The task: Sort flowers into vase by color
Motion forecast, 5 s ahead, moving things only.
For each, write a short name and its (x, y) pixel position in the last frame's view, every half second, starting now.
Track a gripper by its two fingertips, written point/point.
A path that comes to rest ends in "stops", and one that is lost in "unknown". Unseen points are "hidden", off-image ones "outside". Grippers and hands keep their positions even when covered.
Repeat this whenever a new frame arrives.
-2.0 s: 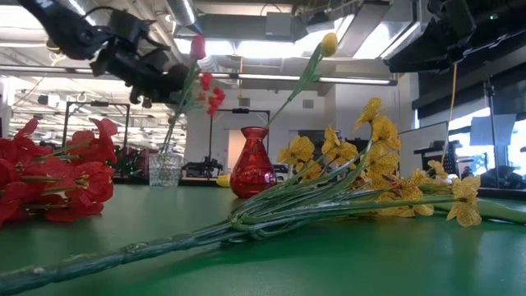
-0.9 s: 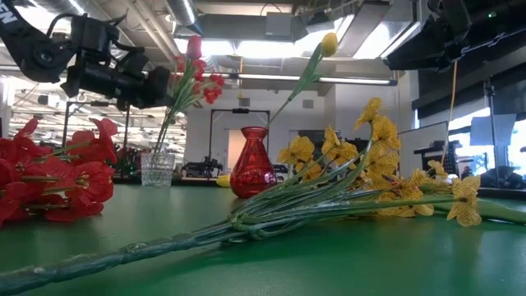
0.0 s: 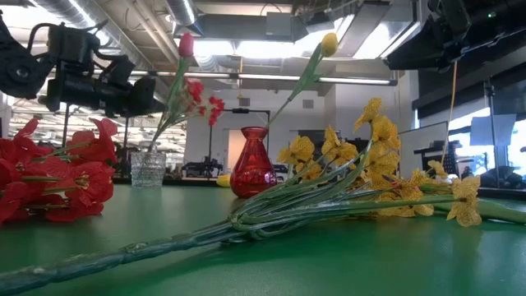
yellow tulip: (267, 183) (267, 183) (267, 183) (267, 183) (267, 183) (267, 183) (267, 183) (263, 179) (271, 148) (299, 79) hidden
robot's left gripper: (164, 110)/(169, 109) (152, 104)/(164, 101) (156, 59)/(164, 50) (162, 22)/(163, 9) (166, 25)/(167, 11) (166, 27)/(167, 11) (168, 29)/(168, 14) (168, 31)/(168, 16) (168, 33)/(168, 17) (168, 32)/(168, 16) (181, 18)/outside
robot's right gripper: (388, 58)/(389, 66) (387, 58)/(389, 67) (380, 98)/(383, 104) (345, 115)/(351, 121) (325, 144)/(335, 151) (288, 161)/(296, 167) (277, 176)/(286, 179) (292, 189)/(294, 190) (298, 153)/(299, 154) (321, 91)/(321, 91) (335, 4)/(335, 4)

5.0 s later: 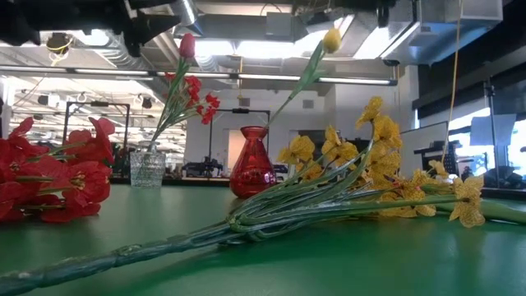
yellow tulip: hidden (344, 12) (344, 14) (345, 19) (328, 14) (287, 4) (244, 2) (232, 21) (227, 41) (221, 60) (213, 75)
robot's left gripper: (181, 18)/outside outside outside outside outside outside outside outside (253, 32)/(254, 31) (242, 44)/(248, 33) outside
robot's right gripper: (335, 4)/(335, 4) outside outside outside (310, 5)/(310, 5) outside outside outside/(372, 13) (373, 1)/(372, 15) stops

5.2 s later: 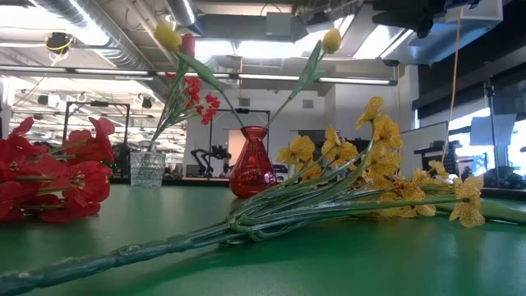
red tulip: (172, 97) (172, 97) (172, 97) (172, 97) (172, 97) (172, 97) (172, 97) (173, 98) (177, 105) (176, 107) (171, 111)
small red flower sprig: (184, 112) (184, 112) (184, 112) (184, 112) (184, 112) (184, 112) (184, 112) (184, 112) (184, 115) (184, 116) (163, 118)
red flower bouquet: (48, 176) (48, 176) (48, 176) (48, 177) hidden hidden (142, 12) (171, 13) (169, 26) (170, 57) (163, 82)
robot's left gripper: outside (78, 66)/(57, 34) outside outside (2, 176)/(0, 176) outside outside (186, 22)/(187, 22) (192, 19)/(192, 19) (178, 67)/(178, 67) (167, 92)/(168, 92)
robot's right gripper: (373, 8)/(373, 21) (373, 8)/(373, 21) (372, 9)/(371, 22) (372, 8)/(371, 21) (373, 10)/(372, 23) (374, 17)/(373, 29) stops

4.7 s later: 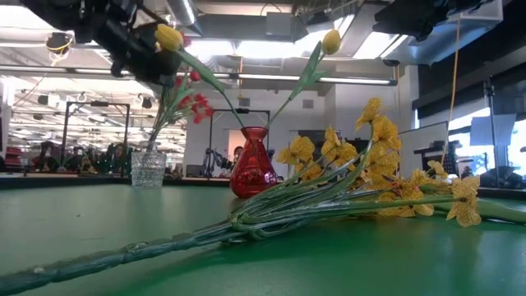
small red flower sprig: (181, 116) (150, 119) stops
red flower bouquet: (166, 74) (161, 87) (163, 86) (165, 89) (167, 98) stops
yellow flower bouquet: (302, 201) (302, 201) (302, 201) (302, 201) (302, 201) (302, 201) (302, 201) (302, 201) (296, 198) (308, 197) (267, 7)
robot's left gripper: (171, 85)/(172, 85) (168, 92)/(172, 92) (159, 72)/(174, 74) (144, 72)/(160, 75) (118, 86)/(134, 90) (139, 54)/(143, 33) (182, 51)/(177, 13) (248, 137)/(257, 87) (291, 214)/(323, 193) (296, 210)/(306, 206) (260, 9)/(260, 8)
robot's right gripper: (375, 18)/(373, 29) (375, 17)/(373, 28) (375, 17)/(373, 28) (374, 16)/(373, 27) (378, 34)/(378, 43) (399, 83)/(397, 90) (395, 86)/(394, 92) (391, 86)/(392, 91) (391, 86)/(393, 92) (394, 85)/(394, 92) (398, 79)/(398, 85)

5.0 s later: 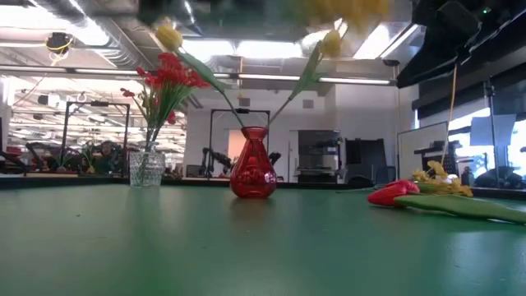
yellow flower bouquet: (267, 7) (275, 12) (276, 4) (292, 21) (294, 39) (284, 23) (279, 11) (290, 11) (298, 12) (299, 16) (291, 27)
robot's left gripper: (260, 9)/(260, 8) (293, 1)/(294, 1) outside (290, 15)/(290, 14) (292, 46)/(292, 46) (288, 32)/(288, 32) outside outside outside outside outside
robot's right gripper: (398, 79)/(398, 85) (399, 73)/(399, 80) (399, 71)/(398, 79) (398, 71)/(397, 79) (398, 71)/(398, 79) (396, 63)/(394, 73) outside outside outside outside (297, 4)/(297, 4)

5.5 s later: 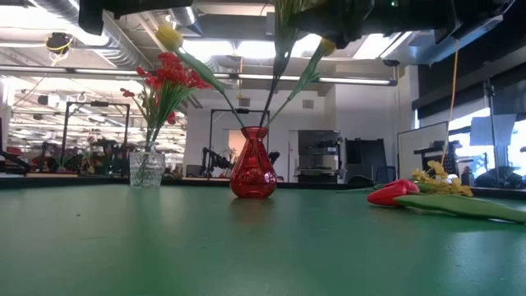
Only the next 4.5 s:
yellow tulip: (300, 87) (300, 88) (299, 89) (295, 90) (290, 92) stops
yellow flower bouquet: (284, 37) (279, 62) (273, 69) (280, 71) (287, 73) stops
small yellow flower sprig: (424, 183) (424, 183) (424, 183) (424, 183) (424, 183) (424, 183) (424, 183) (424, 183) (425, 185) (437, 186)
robot's right gripper: (291, 23)/(291, 23) (290, 25)/(291, 37) (308, 28)/(303, 48) (378, 32)/(369, 54) (454, 109)/(455, 124) (478, 121)/(466, 161) (414, 161)/(426, 163) (400, 160)/(416, 152) (391, 188)/(405, 178) (410, 192)/(413, 189)

